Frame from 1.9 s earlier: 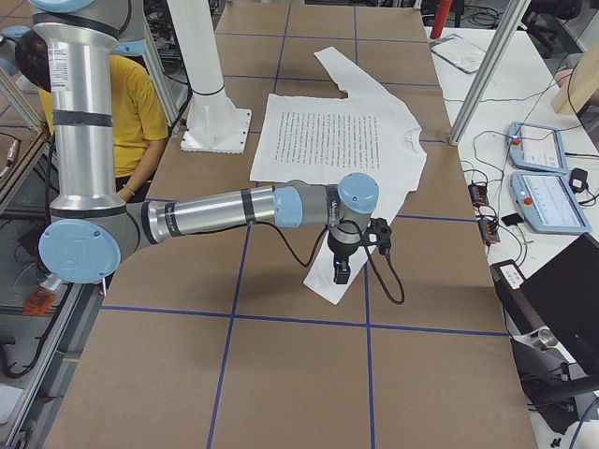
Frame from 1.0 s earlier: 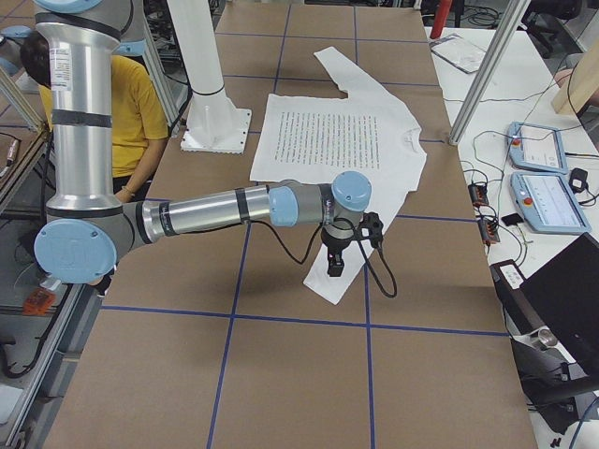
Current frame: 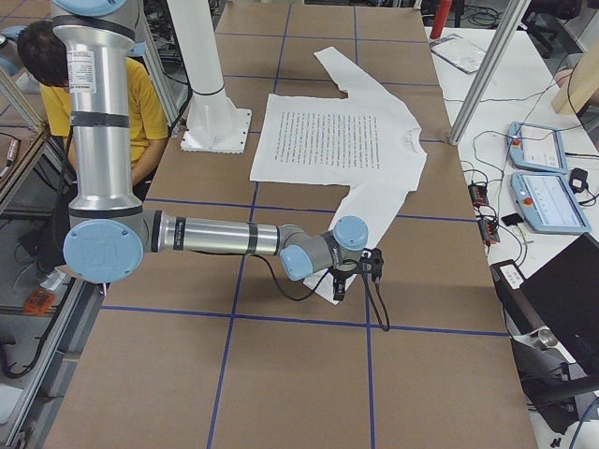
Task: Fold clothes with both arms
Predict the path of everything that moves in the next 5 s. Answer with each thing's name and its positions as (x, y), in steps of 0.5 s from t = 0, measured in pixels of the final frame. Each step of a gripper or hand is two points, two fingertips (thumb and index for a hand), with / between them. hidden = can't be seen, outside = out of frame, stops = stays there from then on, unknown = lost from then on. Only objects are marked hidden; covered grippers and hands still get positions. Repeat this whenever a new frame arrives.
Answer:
white long-sleeved shirt: (344, 152) (344, 152) (344, 152) (344, 152) (344, 151) (345, 148) (345, 145) (345, 143) (343, 140) stops
hand on the right: outside (64, 93)/(60, 97) (66, 93)/(61, 97) (69, 93)/(63, 97) (72, 93)/(65, 97) (75, 93)/(66, 97) (78, 94)/(68, 97) (79, 95)/(69, 97) (79, 95)/(69, 97) (79, 96)/(69, 97) (79, 106)/(70, 106)
robot's right gripper: (337, 270)/(336, 295) (338, 282)/(333, 305) (340, 288)/(334, 309) (339, 294)/(334, 310) (336, 298)/(336, 298) (344, 253)/(344, 254) (358, 183)/(357, 184) (383, 113)/(383, 114) (361, 85)/(361, 86) (352, 87)/(352, 87) (354, 85)/(353, 86)

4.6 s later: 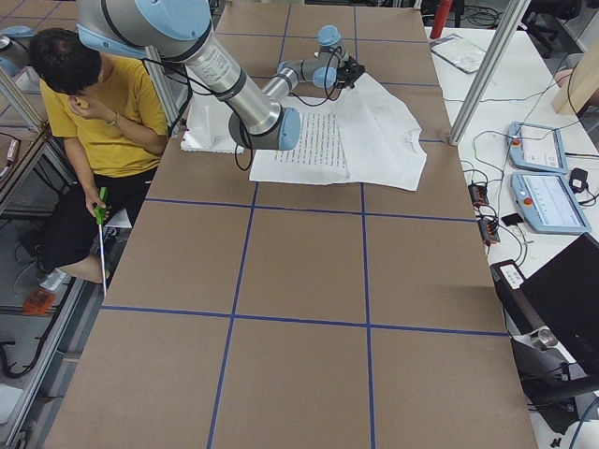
hand on the right: (79, 96)/(69, 97) (80, 109)/(71, 109) (81, 121)/(72, 119) (84, 127)/(76, 127) (94, 156)/(87, 158) (103, 185)/(98, 190) (109, 204)/(105, 212) stops
robot's left gripper: outside outside outside (336, 1)/(333, 6) (336, 16)/(334, 21) (336, 30)/(334, 35) (337, 39)/(335, 43) (335, 44)/(334, 48) stops
robot's right gripper: (352, 87)/(352, 88) (355, 85)/(355, 85) (360, 83)/(358, 86) (372, 74)/(360, 86) (374, 83)/(358, 98) (368, 113)/(352, 129) (367, 129)/(350, 146) stops

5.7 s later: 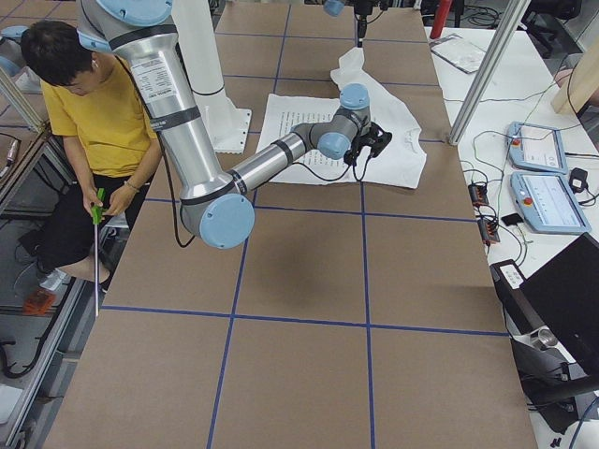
hand on the right: (109, 203)/(104, 212) (109, 204)/(104, 213) (109, 204)/(105, 214) (104, 186)/(98, 194) (95, 153)/(86, 156) (86, 119)/(74, 118) (79, 99)/(68, 97) (77, 92)/(66, 89) (81, 94)/(67, 92) (84, 95)/(69, 95) (85, 97)/(68, 97)
robot's left gripper: (358, 48)/(358, 48) (370, 57)/(370, 57) (369, 95)/(369, 95) (360, 123)/(360, 123) (356, 132)/(356, 132) (356, 136)/(358, 136) (354, 133)/(360, 133) (350, 116)/(355, 114) (351, 90)/(354, 87) (351, 85)/(355, 81) (353, 84)/(356, 80)
robot's right gripper: (370, 146)/(355, 163) (370, 160)/(355, 178) (371, 174)/(358, 194) (371, 195)/(360, 217) (372, 202)/(361, 224) (372, 204)/(360, 226) (370, 200)/(358, 221) (342, 168)/(327, 186) (296, 156)/(281, 172) (278, 160)/(261, 173) (268, 166)/(252, 177)

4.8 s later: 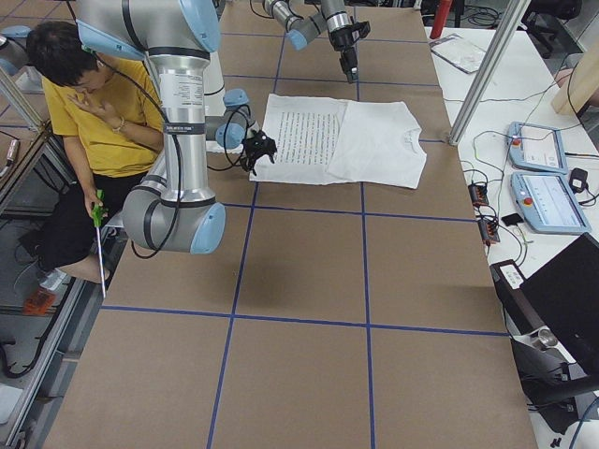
hand on the right: (86, 96)/(69, 96) (84, 97)/(68, 98) (86, 99)/(71, 97) (87, 101)/(73, 97) (84, 99)/(72, 98) (81, 98)/(70, 100) (82, 98)/(72, 100) (84, 98)/(74, 101) (86, 102)/(77, 105) (93, 138)/(85, 143) (100, 174)/(94, 181)
robot's left gripper: (352, 84)/(356, 81) (353, 84)/(356, 80) (353, 84)/(357, 81) (354, 83)/(357, 80) (353, 83)/(357, 80) (353, 82)/(356, 78) (336, 79)/(339, 77) (302, 82)/(305, 85) (283, 86)/(286, 91) (271, 92)/(274, 97) (270, 94)/(272, 99)
robot's right gripper: (272, 163)/(256, 175) (264, 168)/(250, 177) (261, 172)/(249, 180) (258, 173)/(247, 179) (254, 174)/(248, 177) (250, 173)/(250, 173) (249, 168)/(249, 168) stops

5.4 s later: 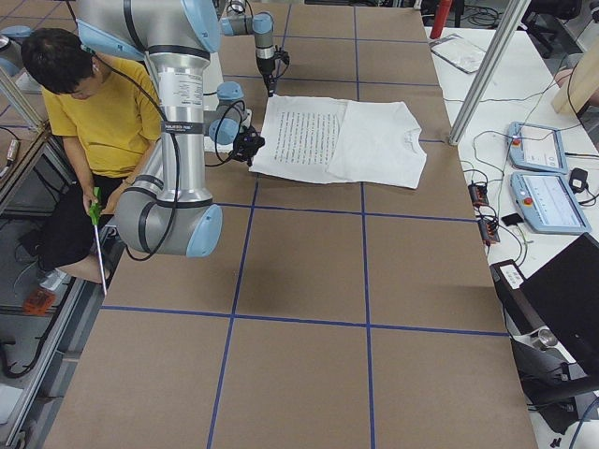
white long-sleeved shirt: (339, 142) (336, 141) (334, 140) (329, 138) (335, 139) (345, 139) (353, 139) (362, 138) (367, 138) stops
hand on the left: (97, 201)/(92, 214) (111, 192)/(104, 202) (122, 184)/(114, 192) (113, 191)/(107, 199) (107, 194)/(103, 204) (103, 196)/(100, 207) (100, 198)/(96, 207) (98, 200)/(92, 207) stops
hand on the right: (107, 206)/(101, 214) outside outside outside outside (108, 195)/(103, 202) (110, 197)/(104, 203) (112, 198)/(106, 204) (113, 199)/(107, 205) outside outside
robot's left gripper: (270, 96)/(271, 98) (270, 94)/(270, 94) (258, 87)/(258, 87) (258, 81)/(259, 81) (287, 75)/(287, 75) (324, 73)/(324, 73) (350, 77)/(350, 78) (369, 76)/(369, 77) (379, 81)/(379, 81) (382, 85)/(382, 85) (383, 88)/(383, 88)
robot's right gripper: (250, 165)/(250, 165) (250, 166)/(250, 166) (244, 167)/(244, 167) (247, 160)/(247, 160) (277, 155)/(277, 155) (314, 155)/(314, 155) (344, 161)/(344, 161) (373, 167)/(373, 167) (392, 174)/(392, 174) (397, 174)/(397, 175) (397, 175)/(397, 176)

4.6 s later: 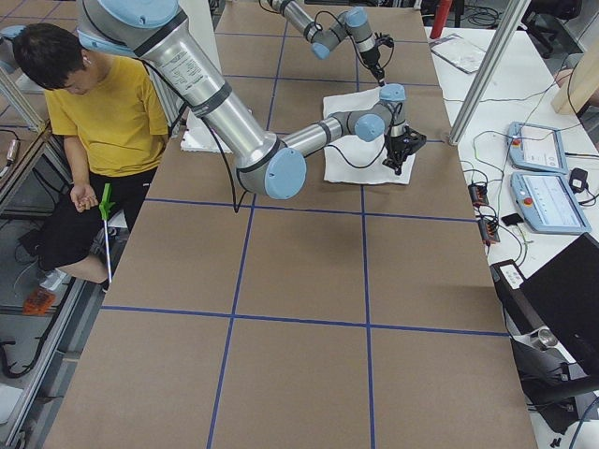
white long-sleeved shirt: (368, 138) (368, 139) (368, 140) (368, 141) (368, 141) (368, 141) (368, 141) (363, 142) (338, 150) (306, 155) (280, 158)
robot's left gripper: (382, 86)/(382, 86) (384, 89)/(384, 89) (384, 89)/(385, 91) (386, 85)/(389, 88) (387, 83)/(390, 86) (386, 83)/(389, 86) (386, 83)/(389, 86) (386, 83)/(389, 85) (384, 79)/(386, 81) (370, 76)/(371, 77) (353, 79)/(354, 80)
robot's right gripper: (398, 174)/(397, 174) (397, 176)/(397, 176) (398, 174)/(397, 175) (395, 161)/(384, 173) (356, 167)/(339, 181) (338, 170)/(322, 182) (332, 176)/(325, 181) (326, 172)/(325, 173) (282, 158)/(282, 159) (235, 150)/(234, 150) (211, 152)/(210, 152)

